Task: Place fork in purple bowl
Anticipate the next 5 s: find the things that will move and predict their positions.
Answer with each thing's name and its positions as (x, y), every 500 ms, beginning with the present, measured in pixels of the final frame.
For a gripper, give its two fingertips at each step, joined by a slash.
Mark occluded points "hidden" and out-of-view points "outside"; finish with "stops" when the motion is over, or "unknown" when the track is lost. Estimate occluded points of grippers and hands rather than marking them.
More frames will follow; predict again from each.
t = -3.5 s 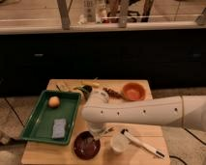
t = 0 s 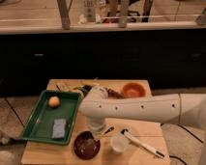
metal fork: (98, 137) (98, 137) (95, 139) (92, 139) (88, 140) (88, 137) (87, 140) (88, 140) (89, 141) stops
robot's right gripper: (98, 144)/(94, 136) (99, 144)/(94, 136) (94, 141)/(93, 140) (90, 144)/(89, 143) (86, 145)/(84, 145) (87, 145)/(83, 143) (94, 148)/(77, 140) (97, 149)/(74, 138) stops

